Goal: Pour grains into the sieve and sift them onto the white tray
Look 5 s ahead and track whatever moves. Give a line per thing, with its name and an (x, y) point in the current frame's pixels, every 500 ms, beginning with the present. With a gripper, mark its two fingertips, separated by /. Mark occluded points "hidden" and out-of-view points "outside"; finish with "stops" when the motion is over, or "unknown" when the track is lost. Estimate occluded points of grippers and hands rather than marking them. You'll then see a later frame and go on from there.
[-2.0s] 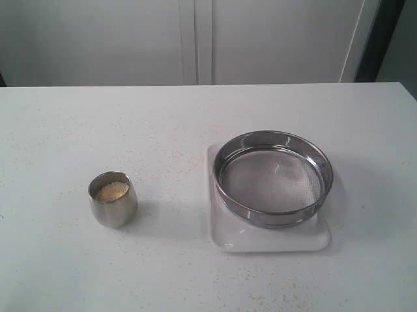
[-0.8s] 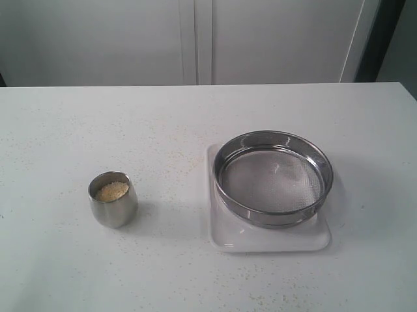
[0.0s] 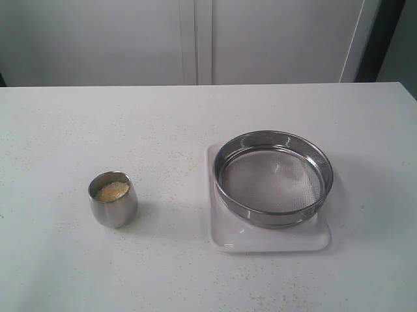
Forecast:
robot's left gripper: outside outside outside outside outside outside (44, 219)/(47, 220) (80, 217)/(82, 218) (63, 206)/(103, 227) (75, 193)/(113, 216) (90, 168)/(127, 195)

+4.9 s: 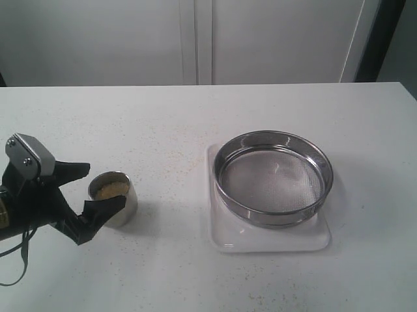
small steel cup: (113, 200) (113, 199) (111, 196) (111, 194) (111, 191) (113, 189) (116, 186) (111, 163) (105, 134) (98, 106) (121, 97)
robot's left gripper: (91, 170)/(127, 196) (95, 183)/(130, 207) (102, 181)/(136, 204) (108, 179)/(140, 202) (111, 170)/(143, 194) (121, 177)/(146, 196) (121, 177)/(146, 195) (120, 177)/(146, 194) (109, 134)/(139, 145) (103, 108)/(135, 118) (124, 98)/(159, 113)

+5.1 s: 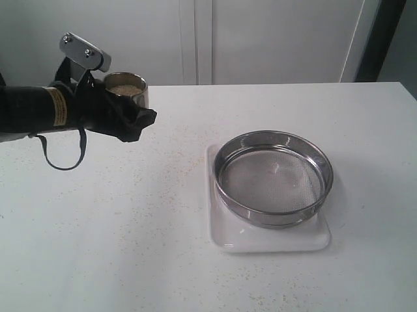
small steel cup: (126, 96) (125, 83) (141, 76) (161, 73) (192, 89) (215, 100) (232, 111) (238, 110) (247, 123) stops
robot's left gripper: (125, 97)/(160, 112) (124, 85)/(160, 99) (120, 67)/(158, 82) (153, 73)/(189, 93) (190, 82)/(222, 109) (214, 84)/(239, 118) (231, 98)/(249, 137) (248, 91)/(255, 134) (256, 102)/(255, 146) (257, 101)/(254, 144) (259, 101)/(251, 144)

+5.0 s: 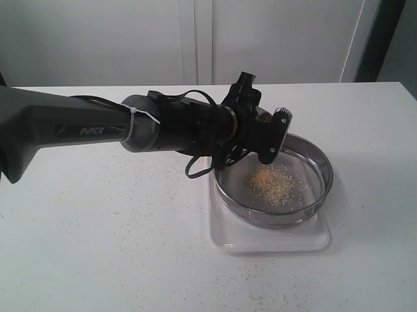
small steel cup: (248, 123) (248, 123) (245, 127) (245, 126) (244, 126) (244, 126) (245, 124) (246, 123) (245, 120) (242, 117) (239, 114)
robot's left gripper: (259, 101)/(251, 144) (260, 101)/(248, 143) (260, 110)/(242, 149) (267, 115)/(240, 148) (271, 116)/(238, 143) (270, 114)/(235, 136) (279, 115)/(240, 136) (273, 111)/(234, 131) (271, 107)/(232, 130) (269, 103)/(231, 127) (264, 97)/(232, 129)

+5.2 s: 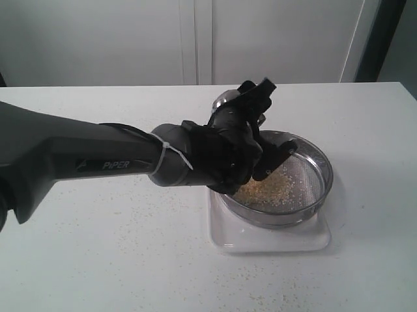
small steel cup: (237, 112) (224, 90) (199, 71) (176, 68) (153, 82) (134, 97) (118, 109) (117, 114) (116, 140) (115, 165) (115, 186)
robot's left gripper: (256, 92)/(231, 129) (238, 69)/(235, 116) (192, 52)/(214, 95) (166, 51)/(201, 82) (135, 81)/(172, 101) (123, 98)/(161, 108) (113, 113)/(149, 118) (107, 116)/(140, 120) (107, 150)/(135, 162) (114, 174)/(137, 195) (122, 182)/(143, 205)

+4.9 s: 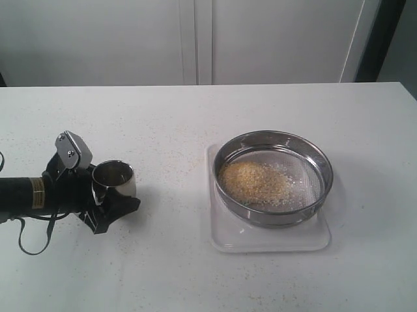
small steel cup: (115, 185) (117, 190) (117, 191) (117, 191) stops
robot's left gripper: (121, 181)/(142, 204) (126, 186)/(144, 211) (126, 186)/(144, 212) (124, 193)/(142, 222) (122, 191)/(143, 224) (123, 191)/(144, 224) (118, 182)/(141, 213) (121, 170)/(144, 202) (116, 142)/(141, 173) (102, 117)/(126, 133) (112, 121)/(114, 122)

